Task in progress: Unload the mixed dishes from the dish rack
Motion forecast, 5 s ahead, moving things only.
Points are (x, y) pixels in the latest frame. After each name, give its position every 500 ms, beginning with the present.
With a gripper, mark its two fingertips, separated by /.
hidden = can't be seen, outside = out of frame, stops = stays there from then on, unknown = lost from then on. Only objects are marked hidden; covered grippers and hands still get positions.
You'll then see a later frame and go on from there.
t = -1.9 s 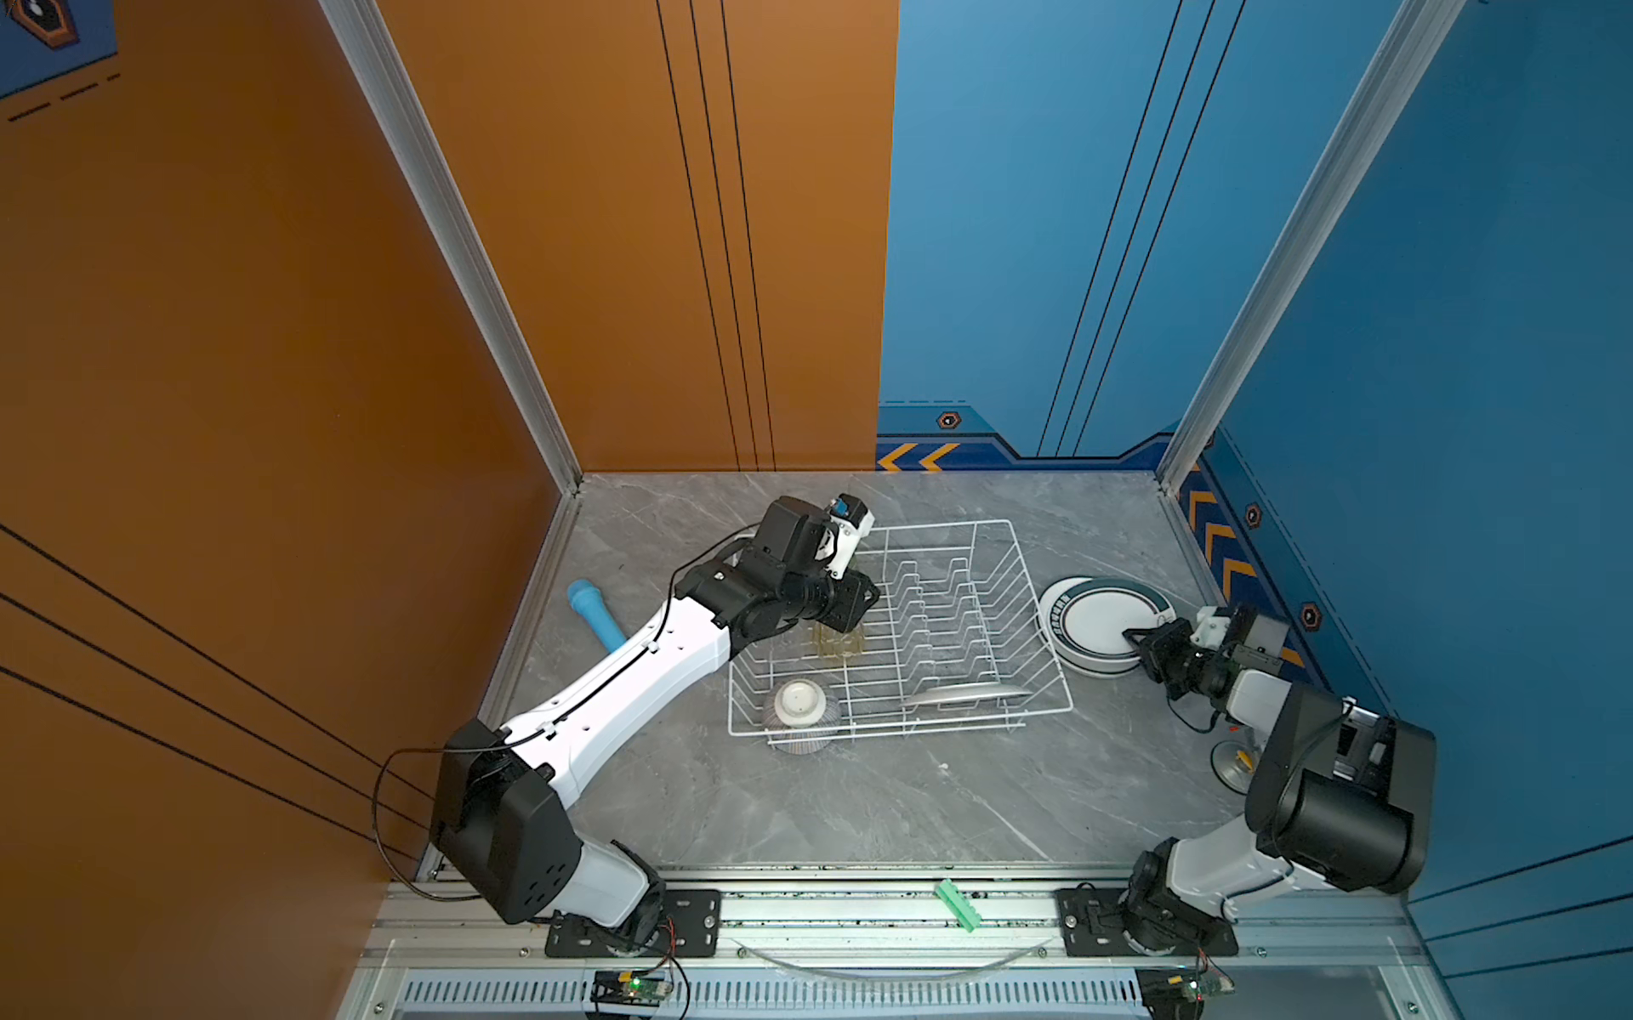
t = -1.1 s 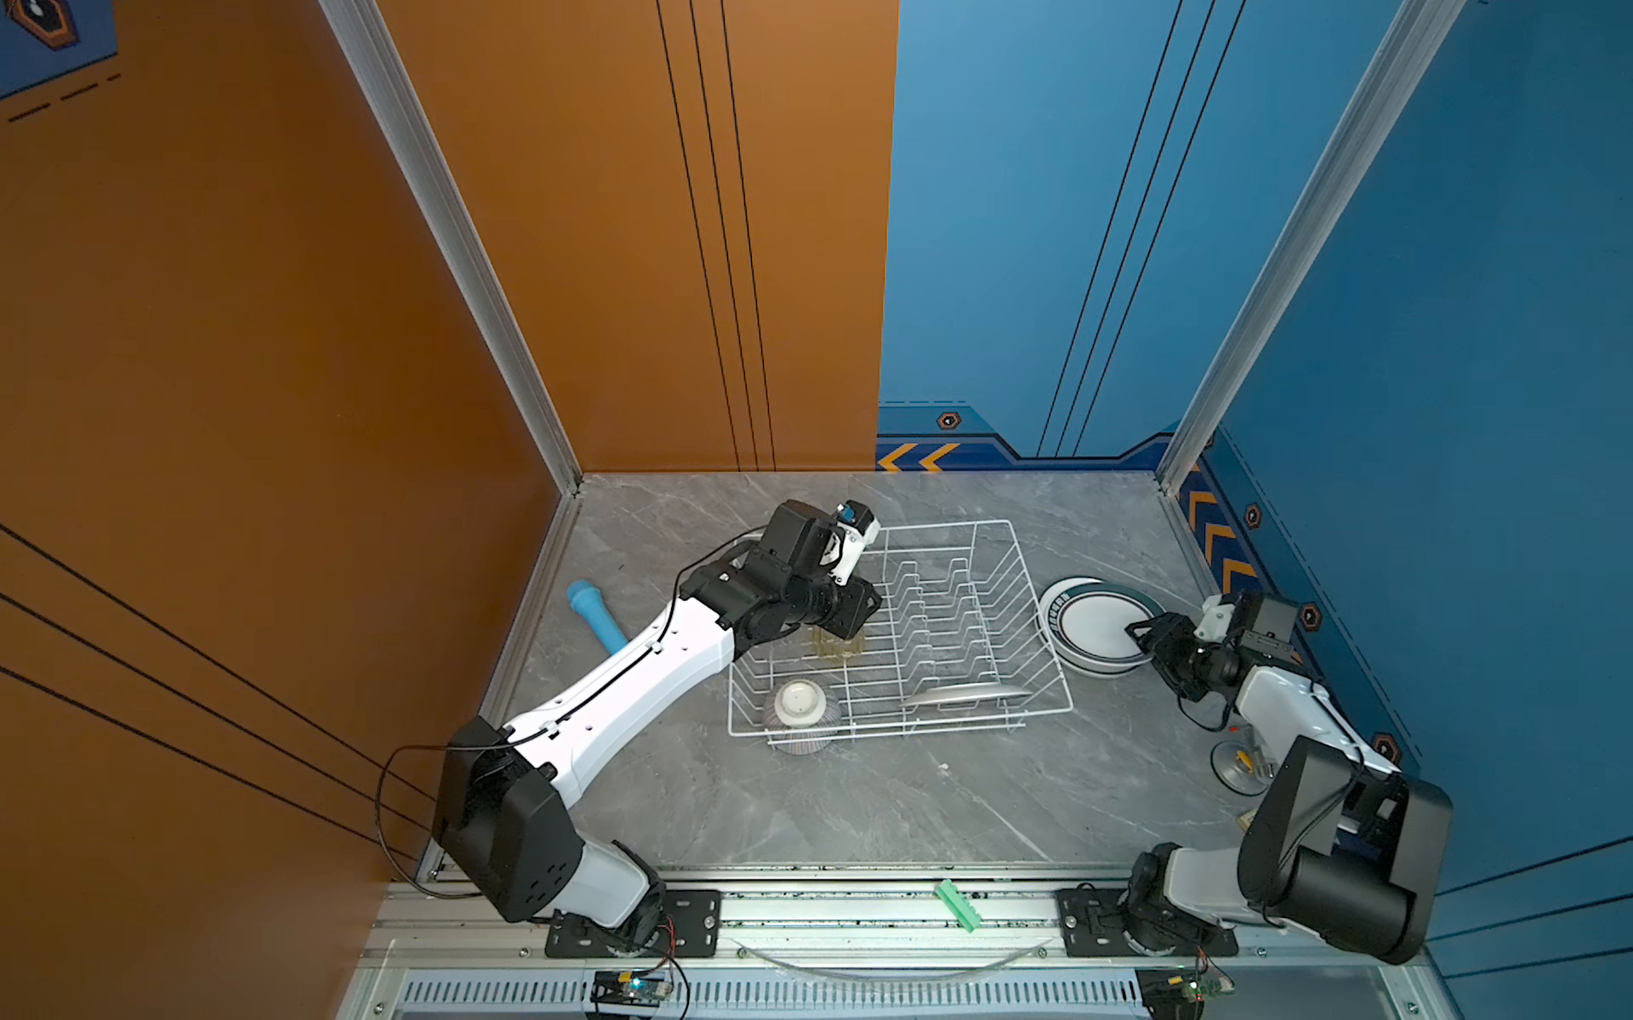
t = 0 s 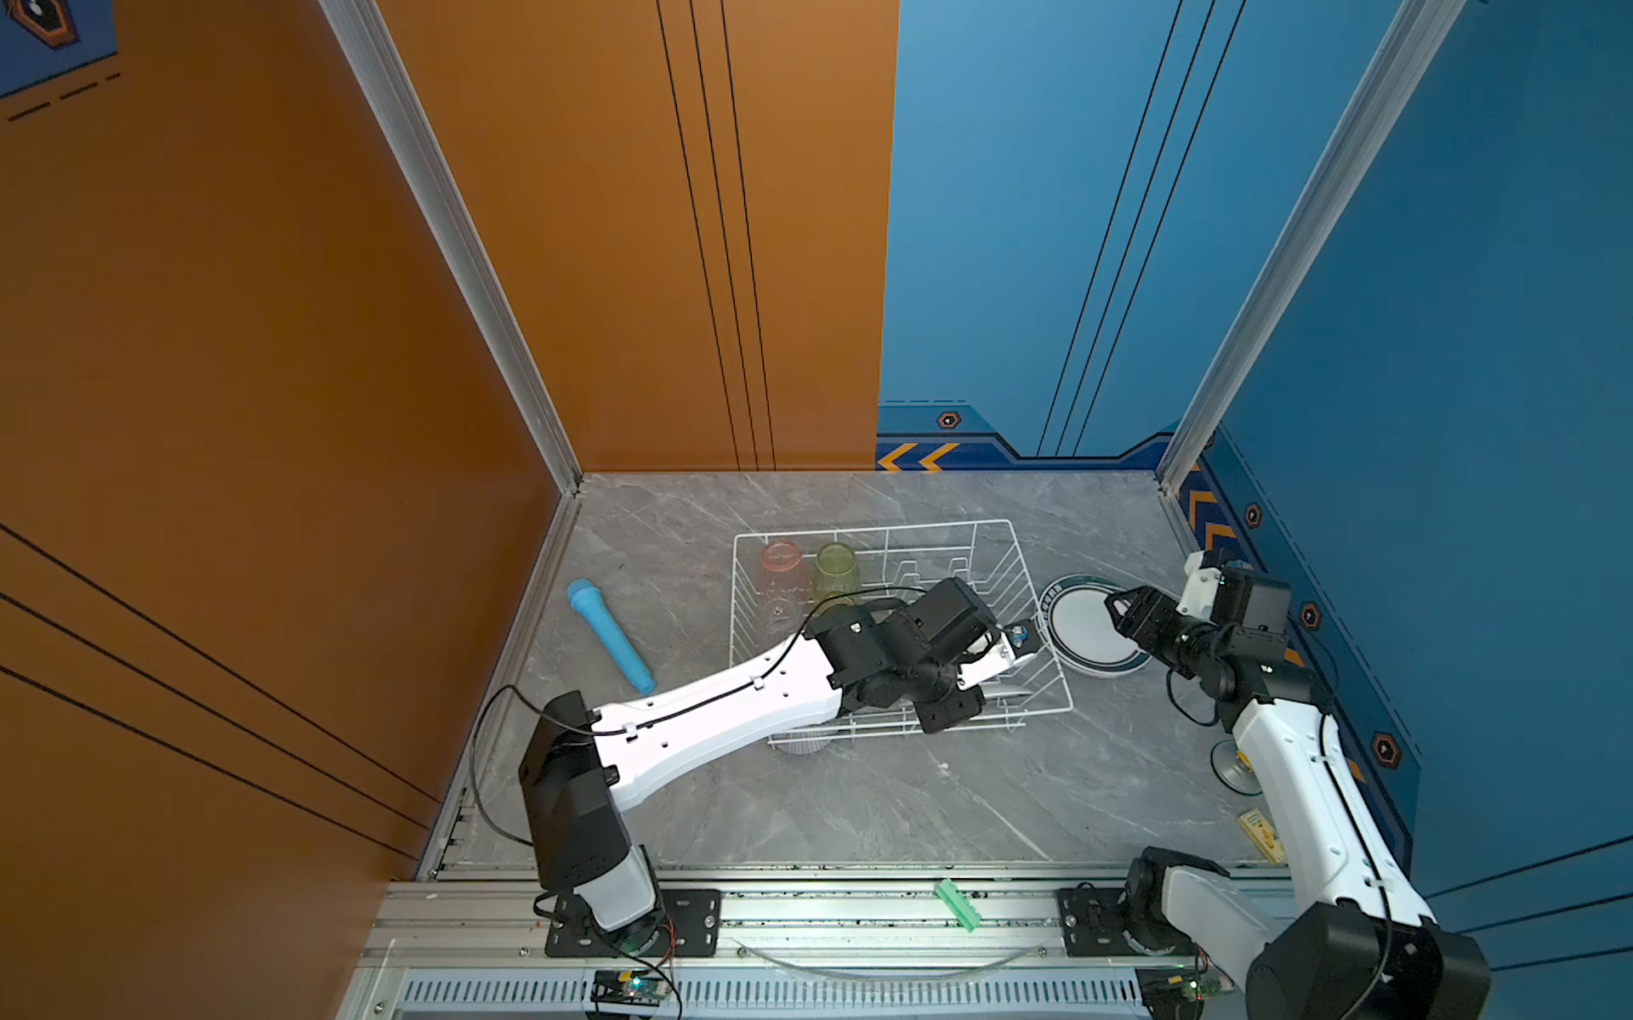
white plate with orange sunburst: (970, 691) (970, 691) (970, 691) (967, 683) (970, 660) (944, 609) (962, 566) (983, 555) (988, 551) (1067, 543) (1123, 589)
robot's left gripper: (962, 672)/(973, 699) (966, 674)/(975, 700) (962, 670)/(968, 685) (959, 658)/(960, 662) (949, 636)/(951, 639) (905, 594)/(907, 596) (913, 563)/(915, 564) (933, 558)/(935, 559) (937, 552)/(940, 553) (884, 573)/(899, 579) (846, 598)/(862, 607)
robot's right gripper: (1112, 601)/(1144, 623) (1099, 605)/(1132, 625) (1099, 604)/(1132, 625) (1100, 603)/(1133, 624) (1097, 606)/(1129, 627) (1067, 594)/(1089, 607) (1027, 591)/(1036, 598) (1012, 573)/(1015, 577) (1012, 567)/(1013, 568) (1085, 565)/(1086, 566) (1141, 612)/(1142, 614)

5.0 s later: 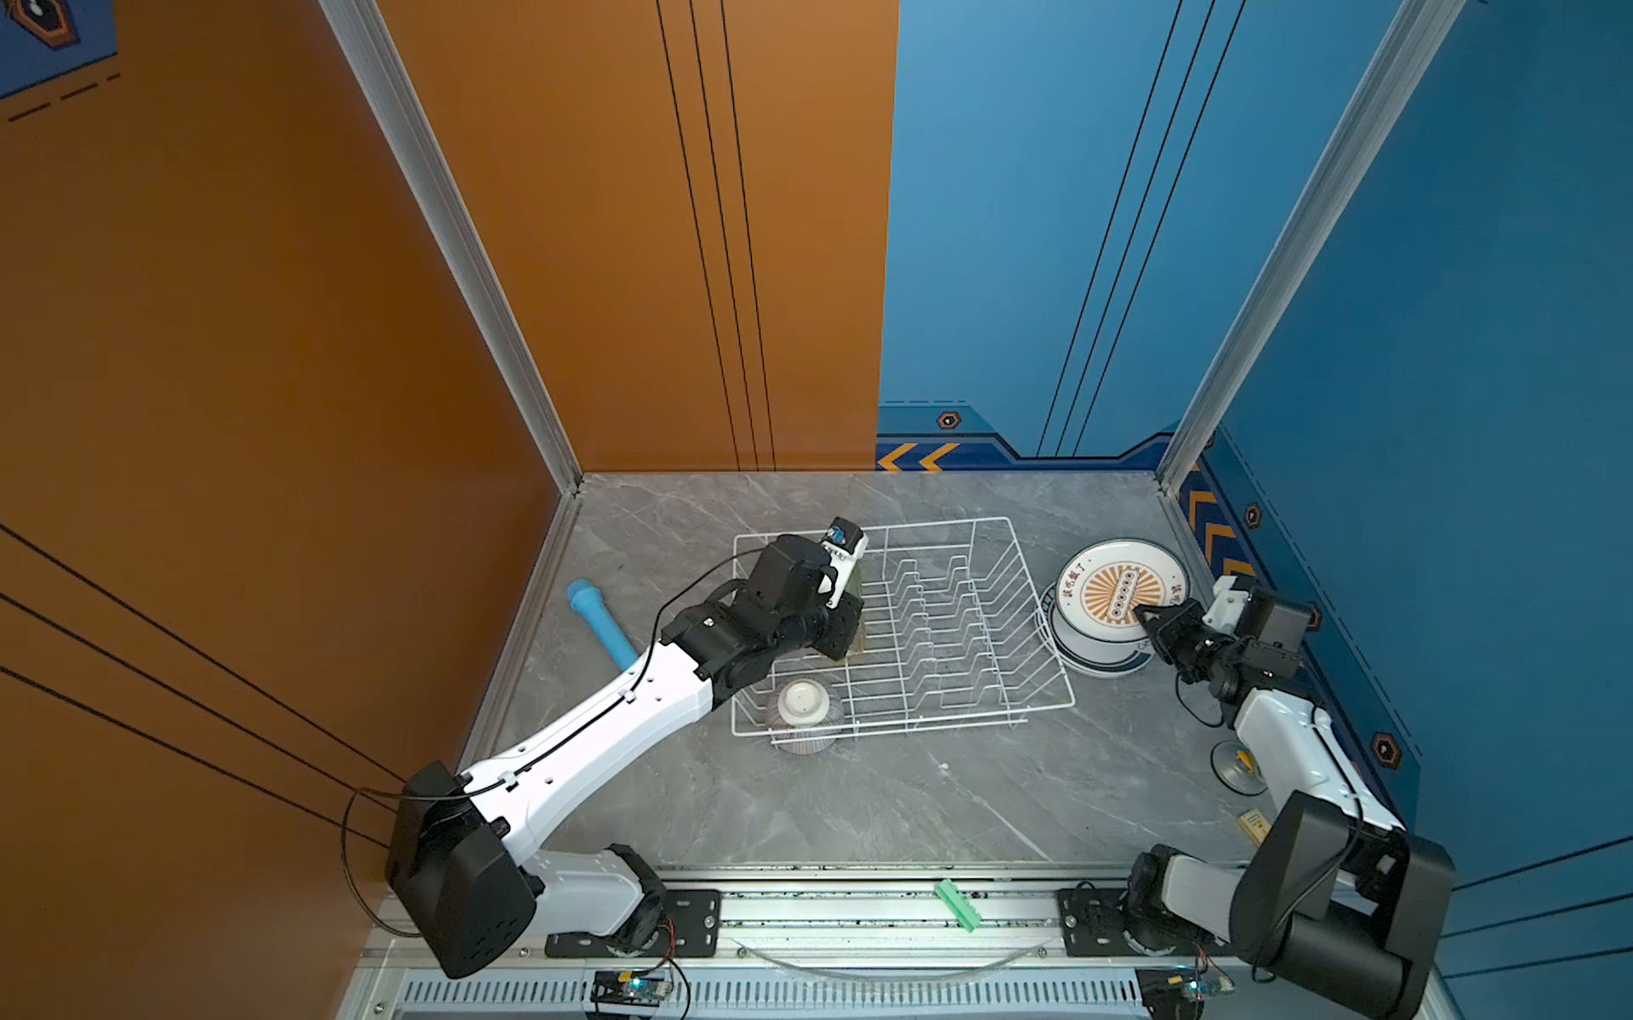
white plate with orange sunburst: (1123, 589) (1113, 620) (1110, 620) stops
robot's left gripper: (846, 598)/(862, 607) (845, 599)/(861, 608) (848, 599)/(864, 609) (849, 601)/(866, 611) (848, 607)/(865, 618) (843, 614)/(861, 625) (836, 613)/(855, 626) (816, 619)/(838, 631) (821, 616)/(856, 632) (829, 609)/(872, 627) (819, 597)/(874, 620)
robot's right gripper: (1141, 612)/(1142, 614) (1131, 639)/(1132, 641) (1126, 637)/(1127, 639) (1121, 636)/(1128, 652) (1122, 637)/(1138, 661) (1115, 645)/(1141, 675) (1125, 635)/(1160, 666) (1054, 610)/(1095, 624) (1013, 627)/(1054, 635) (1007, 618)/(1048, 626) (1008, 615)/(1049, 622)

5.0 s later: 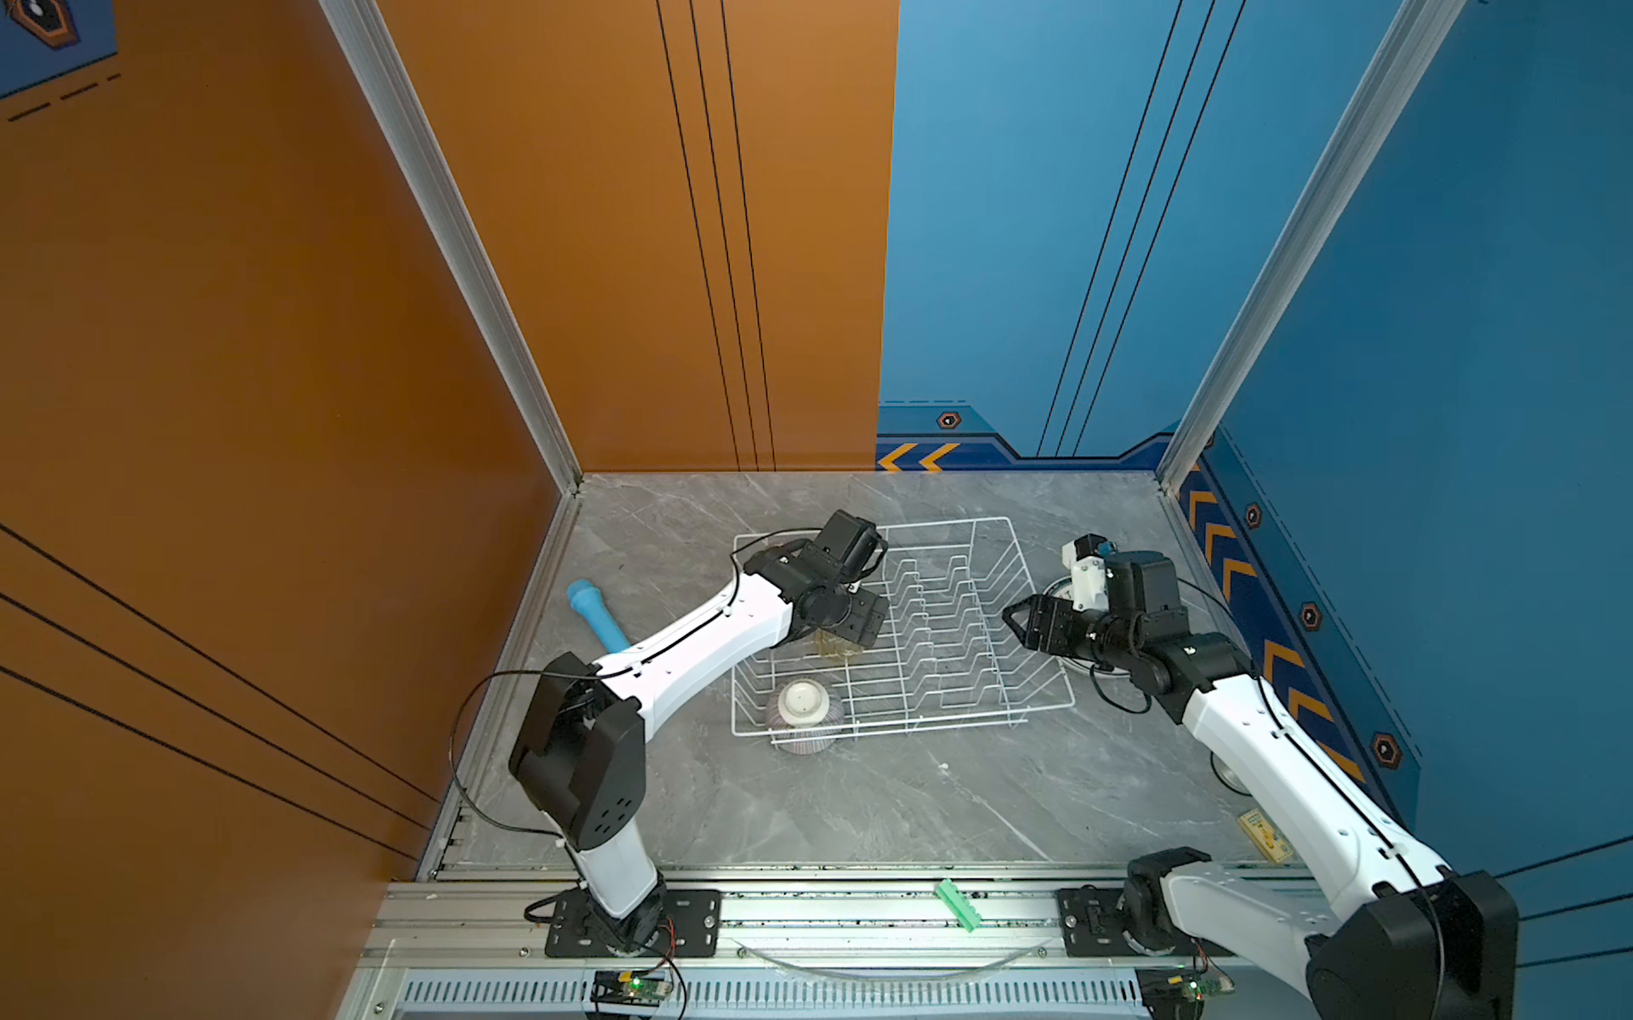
yellow glass: (837, 625) (837, 625) (837, 625) (846, 616) (870, 594) (889, 576) (901, 566) (911, 562) (924, 566) hidden (1047, 771)
robot's left gripper: (819, 598)/(873, 621) (815, 605)/(864, 627) (819, 608)/(861, 625) (821, 599)/(864, 613) (836, 571)/(877, 580) (857, 565)/(892, 568) (874, 558)/(904, 559) (870, 557)/(902, 556) (793, 555)/(844, 561) (763, 575)/(817, 582) (766, 583)/(819, 593)
robot's right gripper: (1008, 615)/(1049, 622) (1009, 614)/(1051, 622) (1009, 614)/(1051, 622) (979, 605)/(1009, 612) (933, 604)/(935, 611) (910, 596)/(905, 603) (907, 575)/(905, 577) (914, 570)/(914, 571) (928, 602)/(929, 601) (1008, 784)/(1010, 783) (1024, 787)/(1026, 786)

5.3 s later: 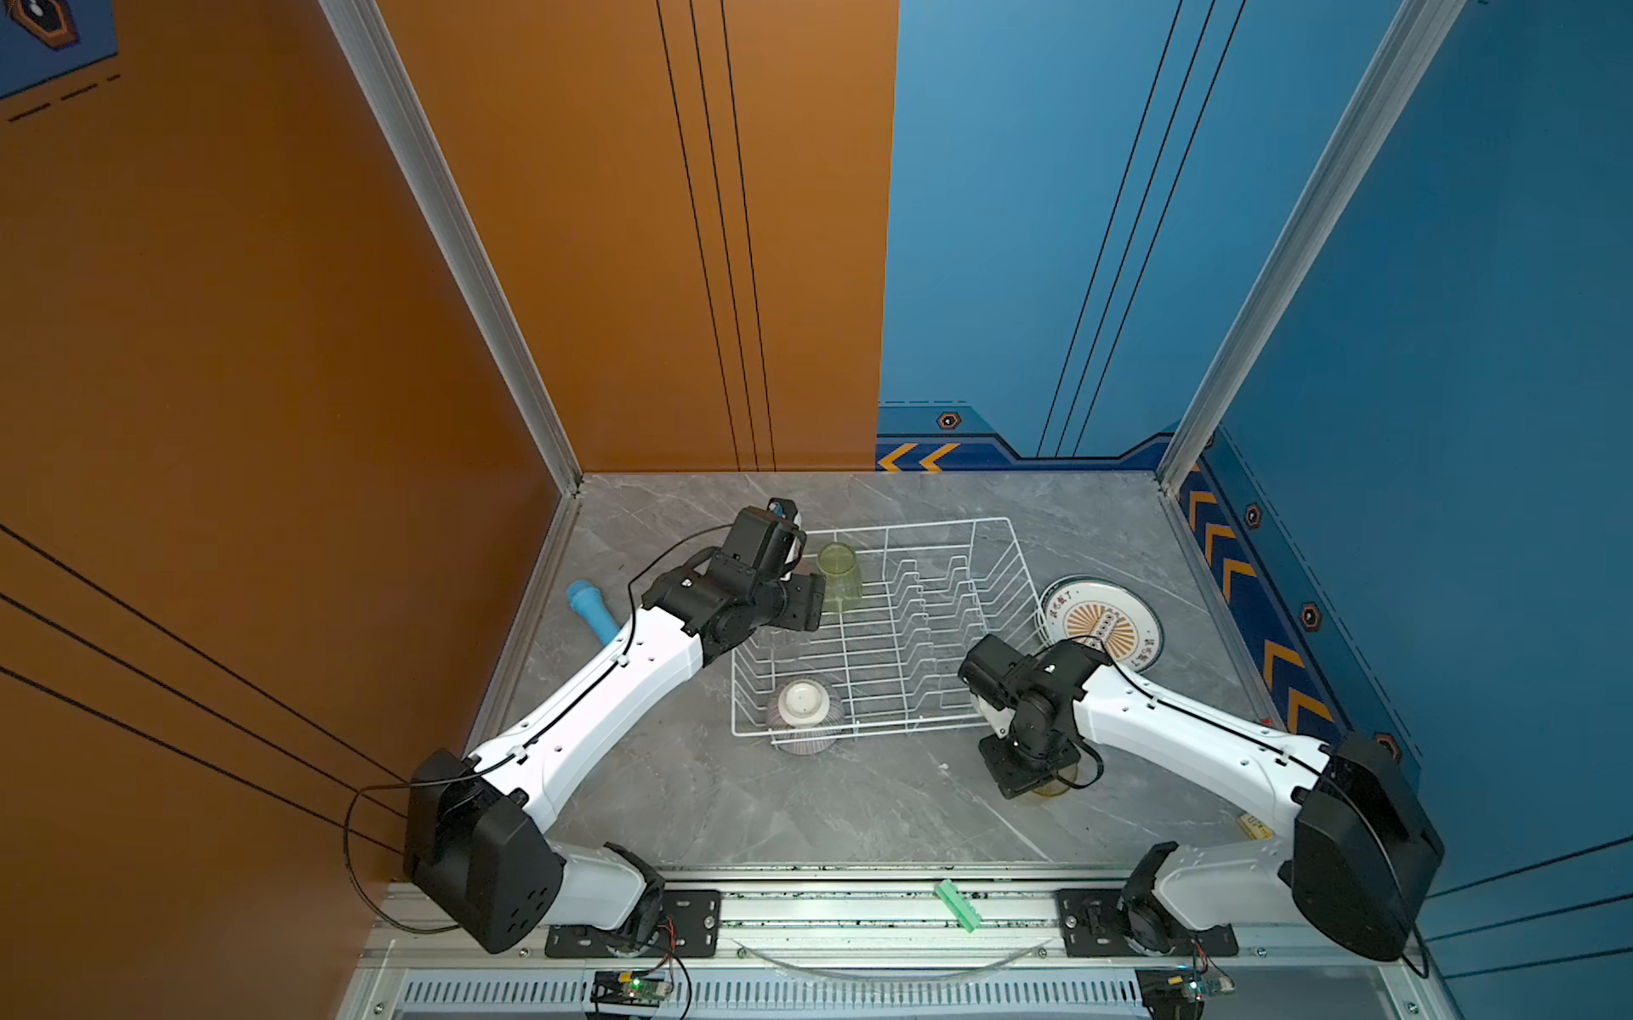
green glass: (837, 574) (837, 574) (837, 574) (837, 574) (837, 574) (837, 574) (842, 577) (856, 583) (885, 574) (915, 564) (937, 558)
robot's left gripper: (768, 586)/(820, 596) (775, 590)/(825, 602) (801, 565)/(851, 581) (815, 554)/(861, 570) (816, 558)/(860, 575) (821, 562)/(861, 577) (824, 566)/(863, 579) (832, 563)/(872, 574) (850, 553)/(889, 558) (886, 553)/(915, 551) (904, 549)/(928, 546)
robot's right gripper: (1014, 785)/(1015, 784) (993, 788)/(1030, 771) (999, 755)/(1049, 734) (1002, 740)/(1053, 721) (1011, 729)/(1063, 715) (1003, 724)/(1054, 709) (969, 690)/(1013, 683) (954, 660)/(990, 660) (948, 641)/(968, 647) (947, 613)/(957, 617) (952, 584)/(958, 587)

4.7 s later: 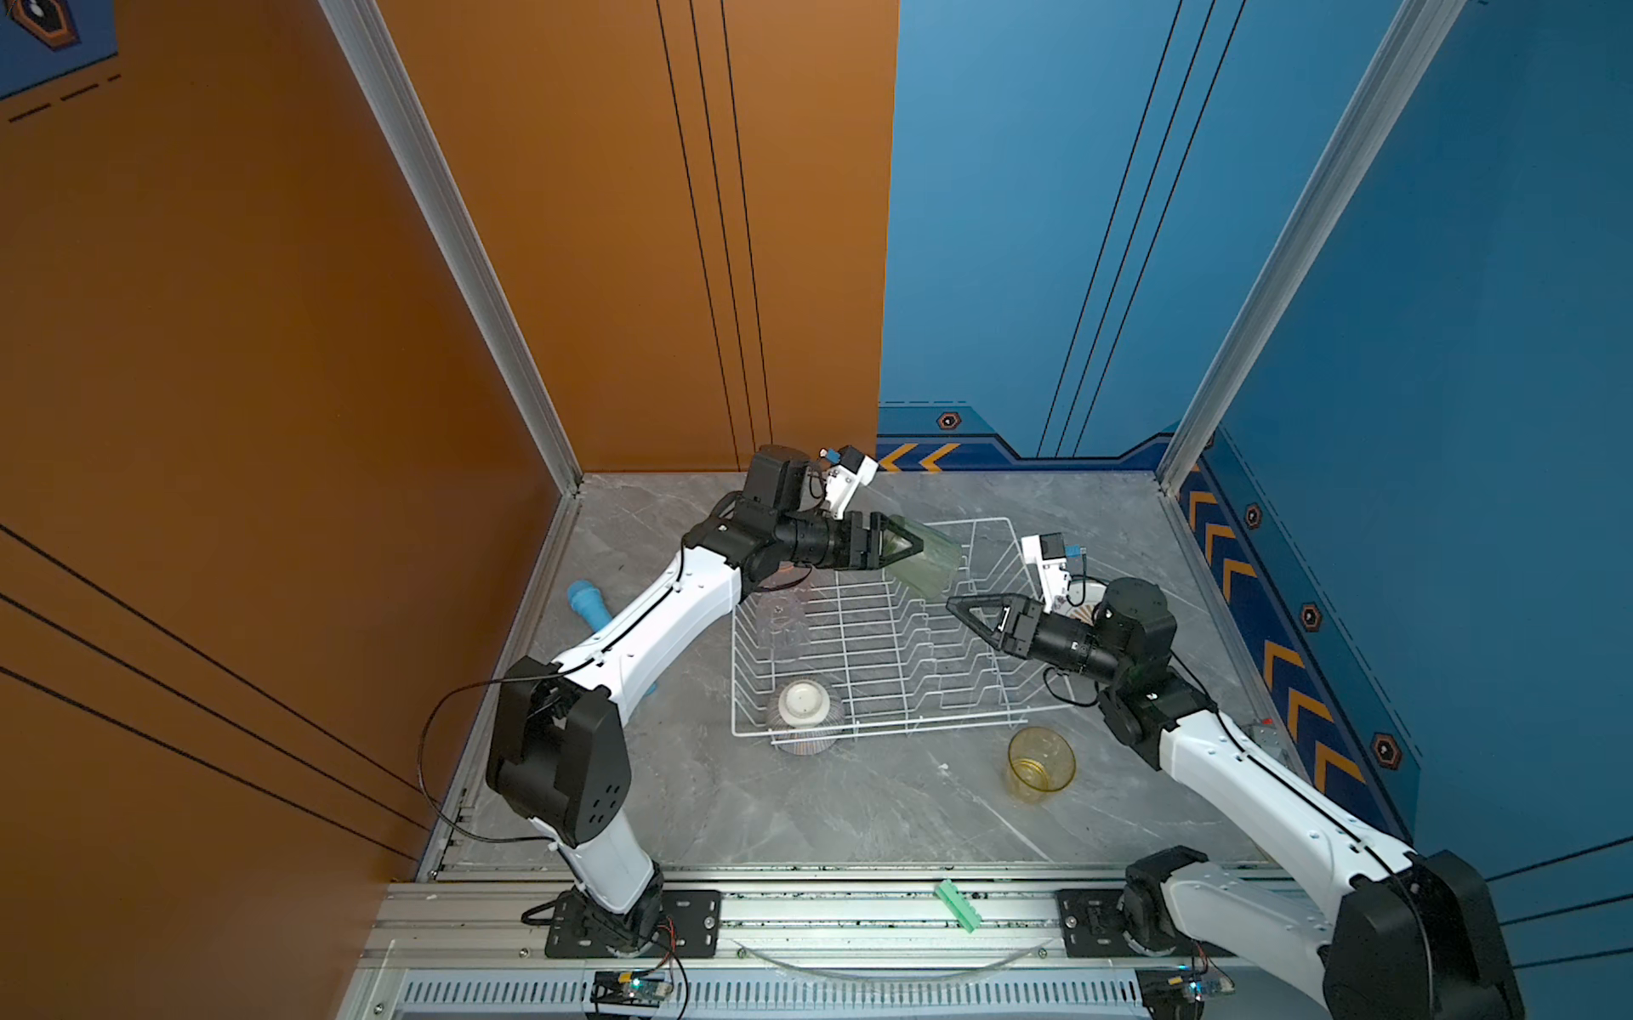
green glass: (926, 561) (944, 556) (950, 554) (944, 581) (934, 616) (942, 709) hidden (957, 757) stops
robot's left gripper: (893, 548)/(920, 546) (910, 549)/(933, 547) (924, 547)/(944, 543) (928, 542)/(945, 538) (888, 533)/(918, 532) (781, 554)/(839, 557) (776, 573)/(835, 578) (773, 577)/(832, 584) (767, 580)/(827, 589) (753, 592)/(814, 603) (754, 606)/(812, 618)
robot's right gripper: (951, 602)/(959, 606) (951, 572)/(955, 575) (953, 560)/(953, 560) (954, 554)/(954, 554) (944, 575)/(945, 575) (936, 737)/(937, 735) (945, 793)/(946, 792) (943, 786)/(945, 784) (931, 791)/(952, 771) (933, 764)/(975, 726) (948, 735)/(993, 704)

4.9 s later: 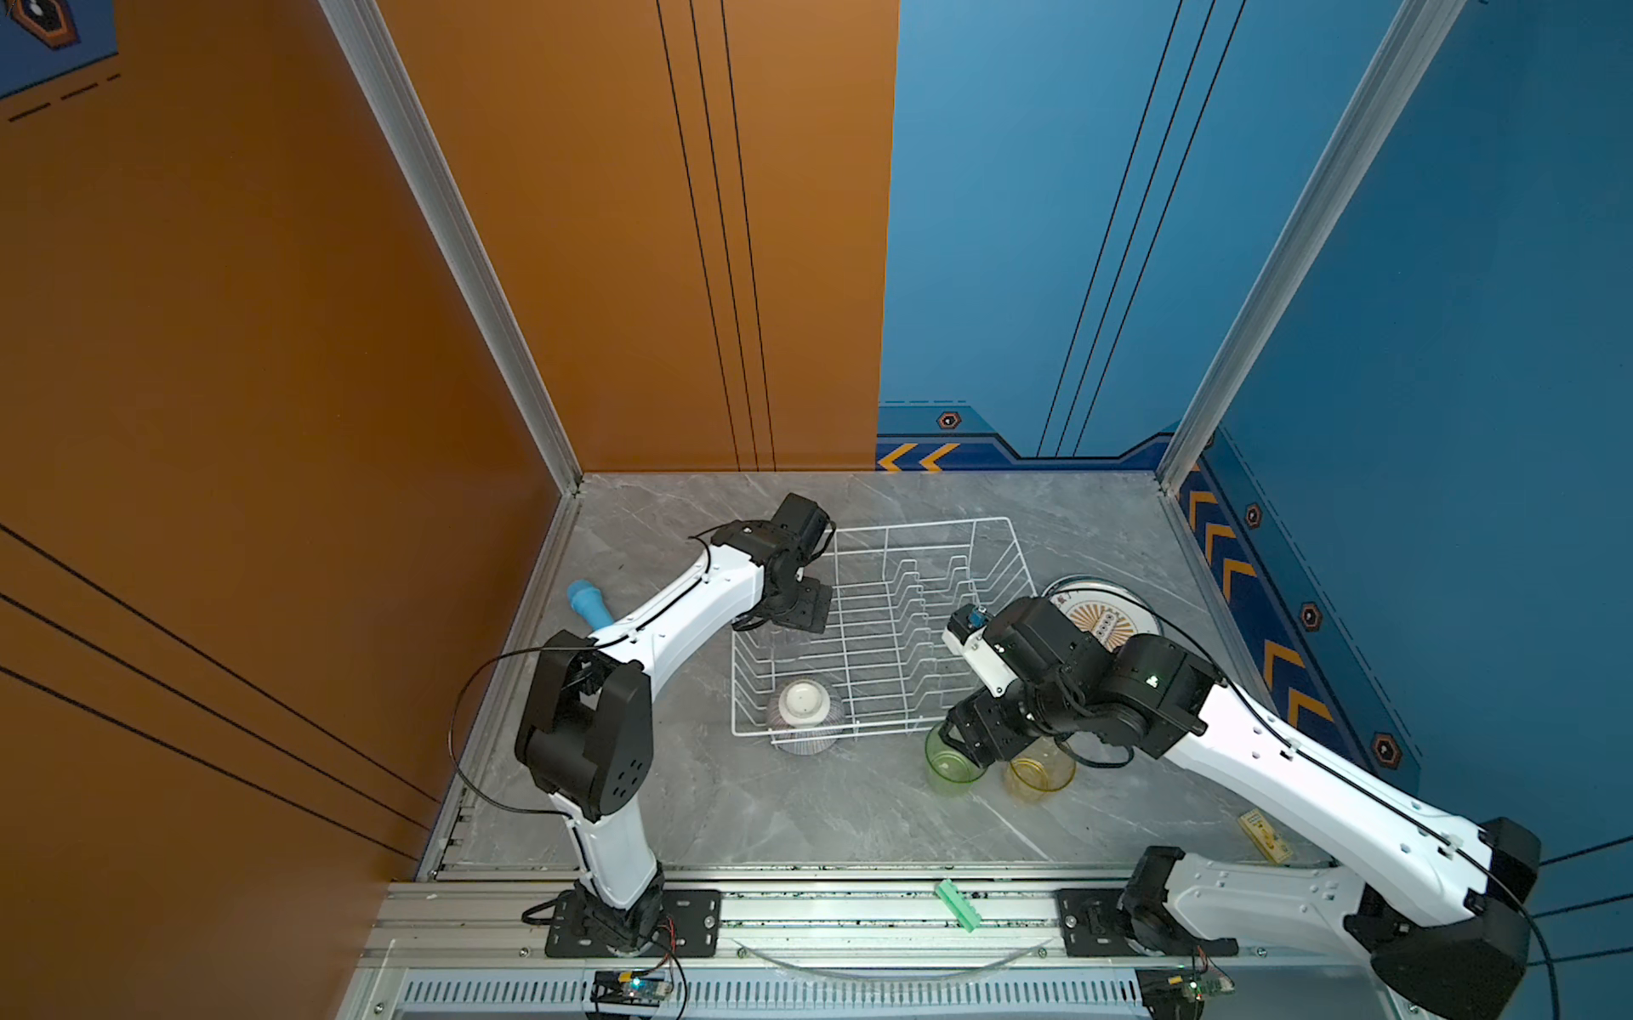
clear glass: (783, 615) (783, 615) (787, 615) (809, 602) (867, 576) (911, 571) (936, 564) (944, 562) (933, 577) (896, 700) hidden
robot's left gripper: (754, 606)/(813, 618) (756, 611)/(809, 622) (768, 611)/(809, 620) (779, 599)/(821, 603) (833, 562)/(869, 561) (880, 562)/(906, 561) (911, 556)/(932, 555) (927, 557)/(944, 556) (909, 549)/(937, 548) (778, 545)/(839, 546) (746, 565)/(810, 567)
robot's right gripper: (946, 734)/(992, 703) (954, 727)/(1000, 700) (954, 722)/(1000, 699) (930, 691)/(967, 681) (927, 652)/(944, 652) (943, 602)/(953, 603) (939, 577)/(942, 577) (941, 567)/(941, 567) (928, 578)/(928, 578) (876, 700)/(878, 697) (870, 779)/(871, 775)

